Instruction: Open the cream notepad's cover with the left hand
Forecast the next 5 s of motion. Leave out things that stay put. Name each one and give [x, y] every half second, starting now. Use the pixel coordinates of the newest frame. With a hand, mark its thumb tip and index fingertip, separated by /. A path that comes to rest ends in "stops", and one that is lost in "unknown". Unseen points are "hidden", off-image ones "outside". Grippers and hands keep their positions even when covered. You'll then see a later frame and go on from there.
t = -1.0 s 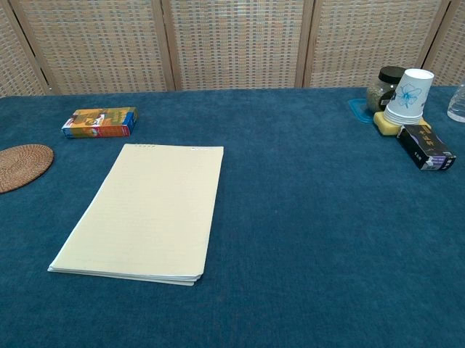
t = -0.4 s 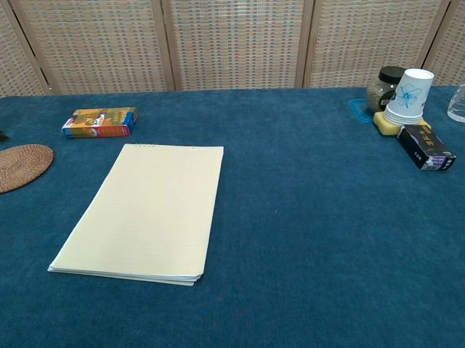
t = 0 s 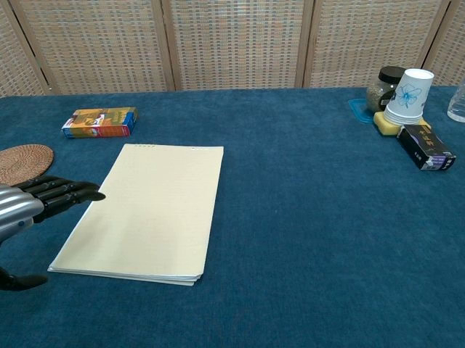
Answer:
cream notepad: [148, 212] [148, 212] [148, 212] [155, 205] [161, 199] [168, 196] [169, 200] [155, 232] [135, 262] [114, 235] [107, 198]
black and silver robot hand: [46, 279]/[104, 196] [64, 275]/[118, 201] [68, 273]/[119, 201] [76, 251]/[122, 190] [88, 228]/[131, 167] [99, 210]/[135, 162] [106, 199]/[123, 179] [82, 225]/[97, 209] [42, 256]/[61, 231] [28, 170]/[37, 152] [28, 75]/[29, 78]

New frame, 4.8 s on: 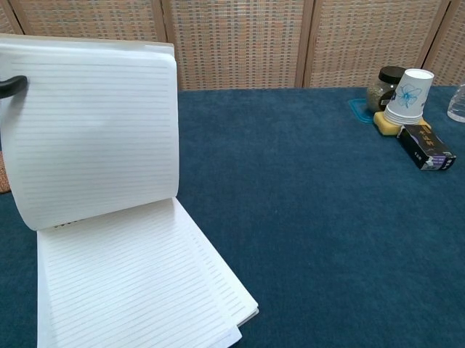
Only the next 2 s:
cream notepad: [105, 199] [111, 197] [115, 211] [116, 221] [116, 221]
black and silver robot hand: [25, 80]/[31, 78] [32, 66]/[27, 78] outside outside outside

